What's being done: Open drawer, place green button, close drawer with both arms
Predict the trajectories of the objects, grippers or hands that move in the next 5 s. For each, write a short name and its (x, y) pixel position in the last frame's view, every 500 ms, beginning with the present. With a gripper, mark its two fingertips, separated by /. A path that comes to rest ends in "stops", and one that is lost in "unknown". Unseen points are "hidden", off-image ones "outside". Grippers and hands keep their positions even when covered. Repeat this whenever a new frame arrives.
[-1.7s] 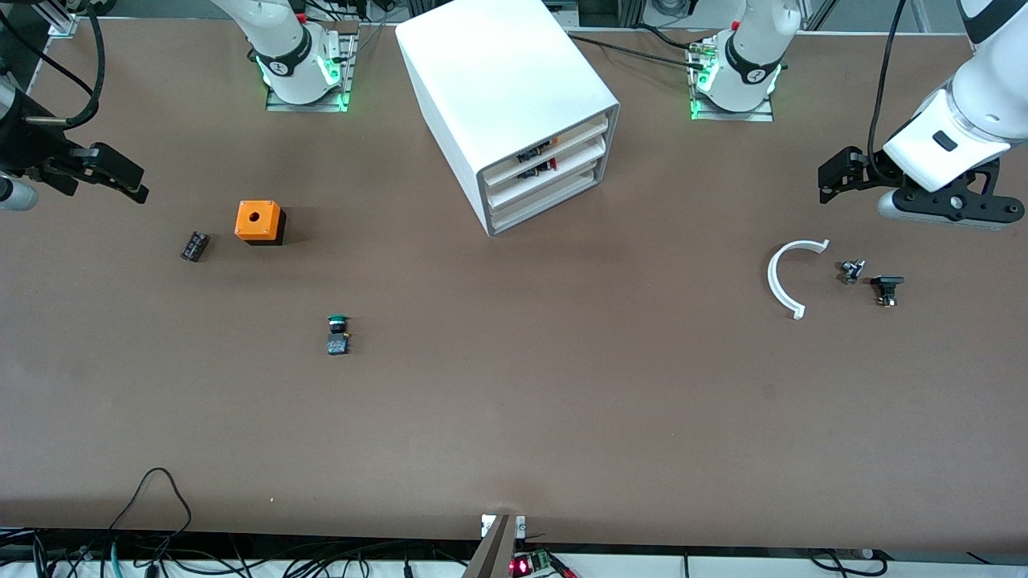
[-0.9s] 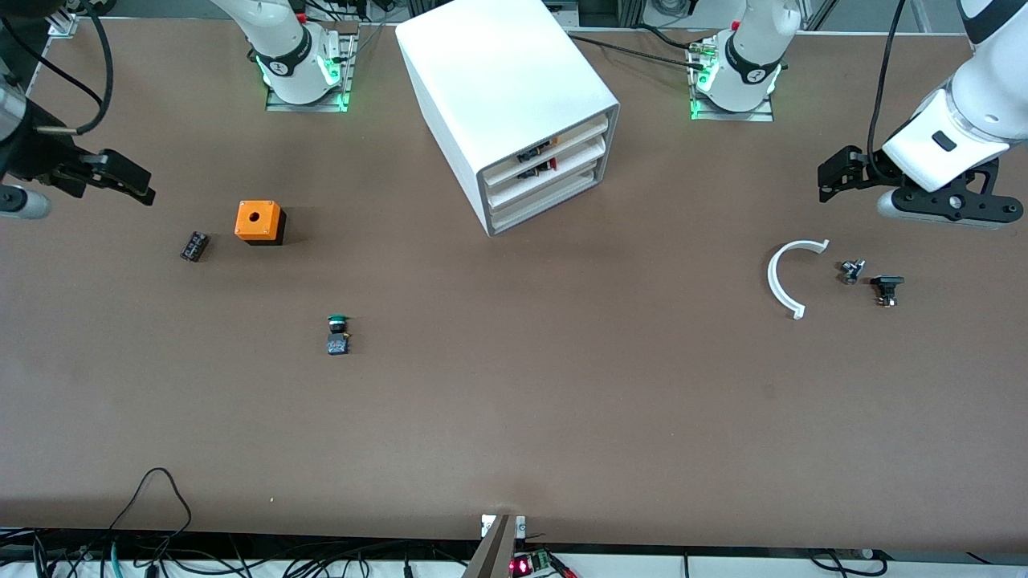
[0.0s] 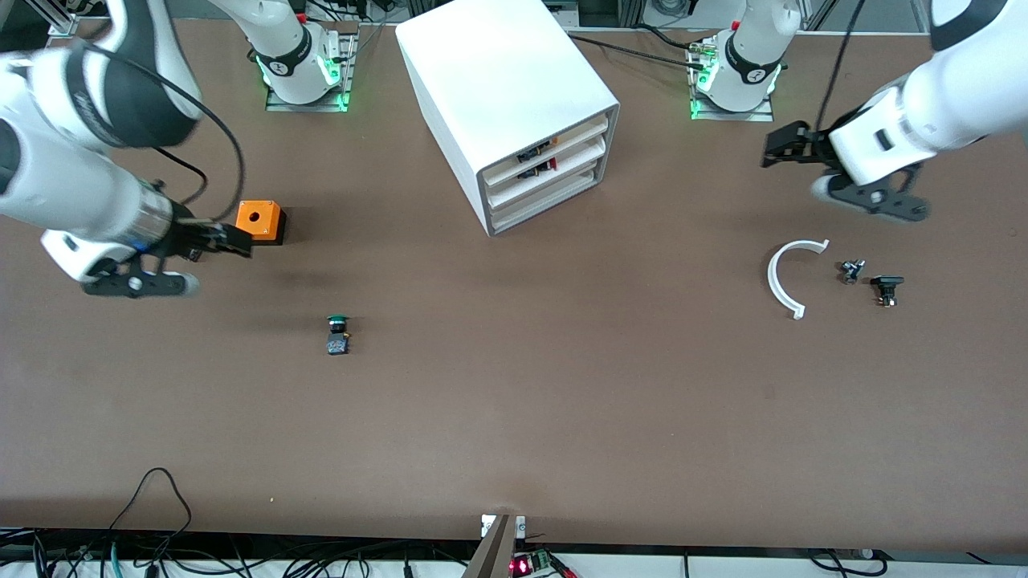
green push button: (337, 334) (337, 334) (337, 334) (337, 334) (337, 334) (337, 334) (337, 334) (336, 338) (342, 329) (355, 318) (410, 305)
white drawer: (516, 153) (516, 153) (516, 153) (516, 153) (516, 153) (516, 153) (516, 153) (521, 160) (544, 192) (565, 223) (570, 228)
robot's left gripper: (765, 162)/(821, 178) (681, 183)/(718, 203) (629, 203)/(650, 227) (601, 201)/(610, 224) (584, 189)/(588, 204) (571, 170)/(574, 182) (567, 170)/(568, 173) (578, 190)/(579, 193) (606, 231)/(607, 234) (625, 256)/(626, 260) (649, 263)/(660, 277)
robot's right gripper: (190, 252)/(246, 253) (249, 301)/(298, 299) (289, 332)/(335, 329) (309, 344)/(352, 340) (315, 345)/(356, 341) (320, 348)/(353, 345) (328, 349)/(346, 347) (323, 355)/(341, 354) (311, 351)/(331, 353) (338, 329)/(357, 337) (392, 311)/(408, 326)

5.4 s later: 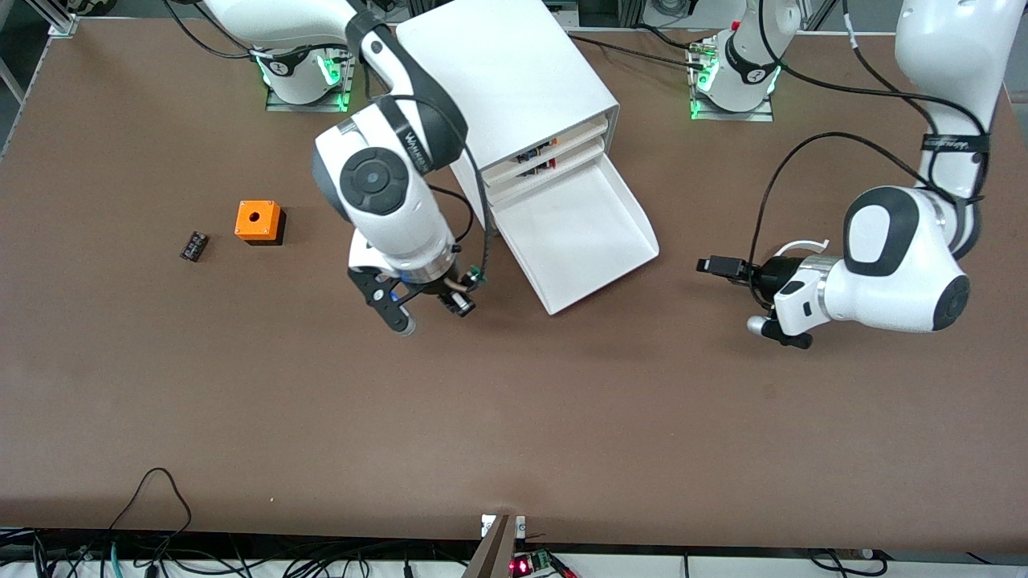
green push button: (466, 287) (506, 279) (545, 271) (583, 264) (584, 267) (584, 271) (585, 273) (585, 273) (583, 271) (570, 252) (556, 234)
white drawer: (570, 228) (570, 228) (570, 228) (570, 228) (570, 228) (570, 228) (570, 228) (570, 228) (569, 226) (555, 207) (542, 189)
robot's left gripper: (696, 265)/(727, 278) (729, 276)/(776, 285) (751, 290)/(803, 299) (746, 295)/(796, 304) (745, 296)/(795, 303) (738, 295)/(788, 302) (715, 302)/(762, 297) (658, 315)/(701, 302) (619, 311)/(657, 295) (591, 293)/(628, 277) (568, 258)/(606, 245)
robot's right gripper: (445, 293)/(459, 309) (503, 267)/(516, 283) (543, 260)/(554, 276) (568, 265)/(577, 280) (569, 268)/(577, 283) (566, 265)/(582, 293) (553, 273)/(575, 309) (482, 302)/(514, 337) (385, 325)/(428, 350) (297, 338)/(347, 351) (231, 335)/(281, 342)

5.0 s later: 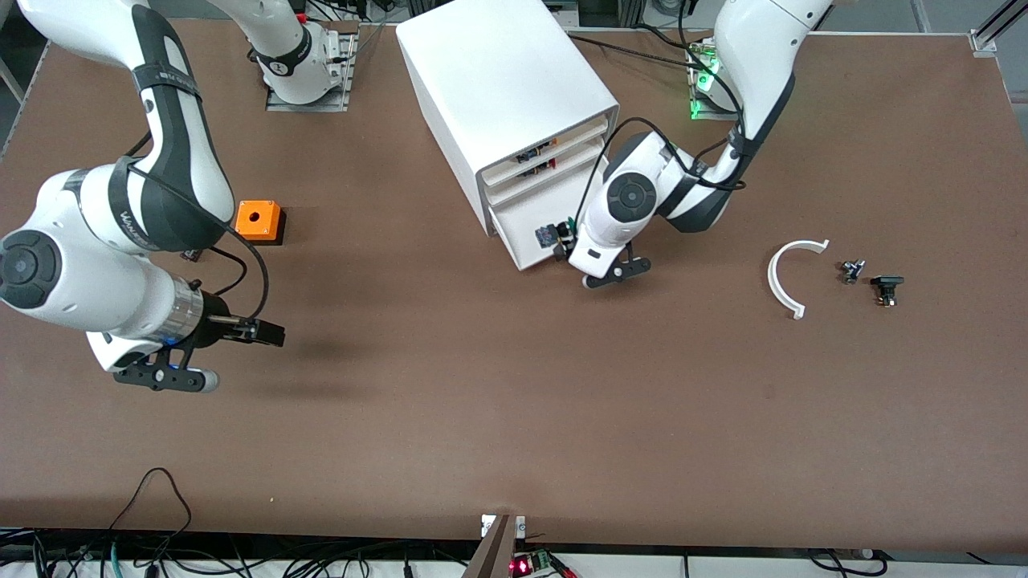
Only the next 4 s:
green push button: (556, 233) (538, 206) hidden hidden hidden hidden hidden hidden hidden
white drawer: (541, 188) (523, 162) (516, 153) stops
robot's left gripper: (567, 256)/(605, 243) (546, 227)/(584, 215) (534, 212)/(572, 199) (533, 209)/(571, 197) (555, 225)/(597, 209) (646, 249)/(697, 246) (749, 233)/(810, 244) (850, 208)/(917, 222) (842, 195)/(909, 208)
robot's right gripper: (229, 334)/(279, 341) (185, 303)/(237, 308) (152, 255)/(208, 259) (135, 225)/(195, 227) (134, 220)/(195, 226) (124, 220)/(184, 226) (116, 221)/(179, 226) (106, 221)/(171, 226) (107, 219)/(172, 225)

